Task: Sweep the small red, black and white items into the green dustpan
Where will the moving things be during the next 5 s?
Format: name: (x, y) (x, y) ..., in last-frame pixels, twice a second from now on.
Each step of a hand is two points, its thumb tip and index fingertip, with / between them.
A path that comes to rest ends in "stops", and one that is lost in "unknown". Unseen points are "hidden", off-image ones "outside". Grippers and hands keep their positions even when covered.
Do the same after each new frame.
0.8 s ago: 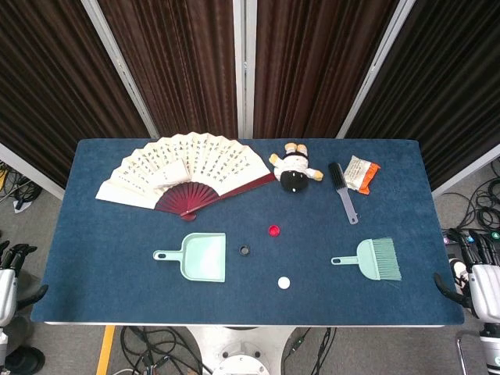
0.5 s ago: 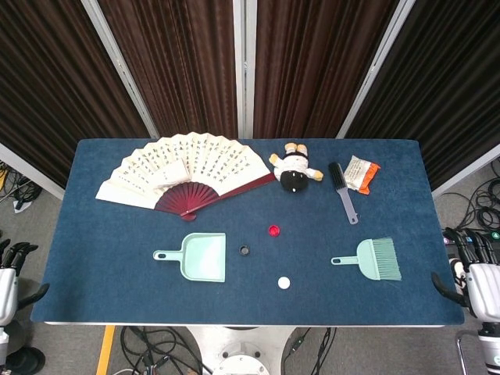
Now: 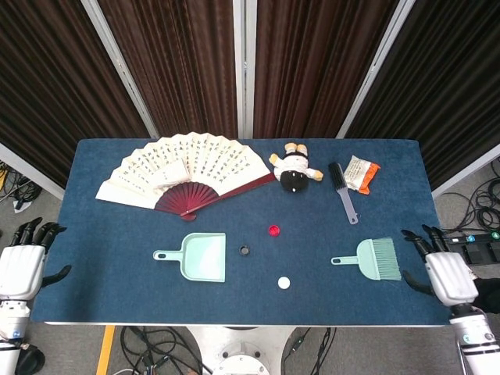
green hand broom: (373, 259) (373, 259) (373, 259) (373, 259) (368, 249) (363, 229) (359, 210) (359, 212) (359, 215) (335, 224) (293, 229)
left robot hand: (70, 266)/(66, 228) (70, 270)/(66, 233) (70, 272)/(66, 234) (70, 272)/(65, 234) (84, 260)/(84, 223) (112, 253)/(116, 220) (147, 258)/(154, 232) (162, 265)/(168, 242) (169, 264)/(175, 242) (175, 261)/(180, 240) (179, 258)/(184, 238)
right robot hand: (403, 272)/(402, 230) (364, 266)/(351, 239) (348, 259)/(341, 243) (345, 259)/(339, 247) (347, 255)/(340, 237) (347, 241)/(339, 217) (343, 222)/(337, 196) (343, 223)/(336, 198) (343, 225)/(336, 200) (326, 233)/(315, 209) (289, 238)/(274, 215)

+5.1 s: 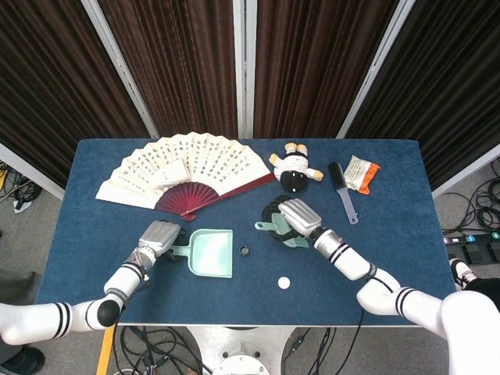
green dustpan: (203, 252) (208, 253) (212, 259) (215, 263) (217, 264) (217, 265) (219, 266) (220, 266) (214, 255) stops
green hand broom: (284, 230) (254, 244) (233, 253) (279, 269) (283, 278) (254, 269) (224, 262) (216, 259) (268, 231) (310, 229) (312, 232)
red bottle cap: hidden hidden hidden (237, 256) (237, 256) (237, 256) hidden hidden (213, 246) stops
black bottle cap: (245, 250) hidden hidden (243, 266) (244, 266) hidden hidden hidden (216, 258) stops
white bottle cap: (284, 283) (284, 283) (284, 283) (284, 283) hidden hidden hidden hidden (217, 270) stops
left robot hand: (180, 258)/(185, 238) (183, 259)/(191, 239) (187, 264)/(196, 244) (190, 266)/(199, 246) (191, 267)/(201, 247) (192, 268)/(201, 248) (193, 268)/(202, 248) (193, 267)/(202, 248) (186, 257)/(196, 234) (173, 246)/(185, 213) (128, 233)/(128, 196)
right robot hand: (280, 238)/(265, 216) (248, 254)/(233, 232) (222, 259)/(214, 243) (265, 273)/(259, 257) (271, 282)/(264, 265) (244, 274)/(235, 256) (212, 266)/(209, 250) (200, 264)/(195, 247) (257, 241)/(248, 221) (300, 244)/(288, 217) (326, 240)/(312, 205)

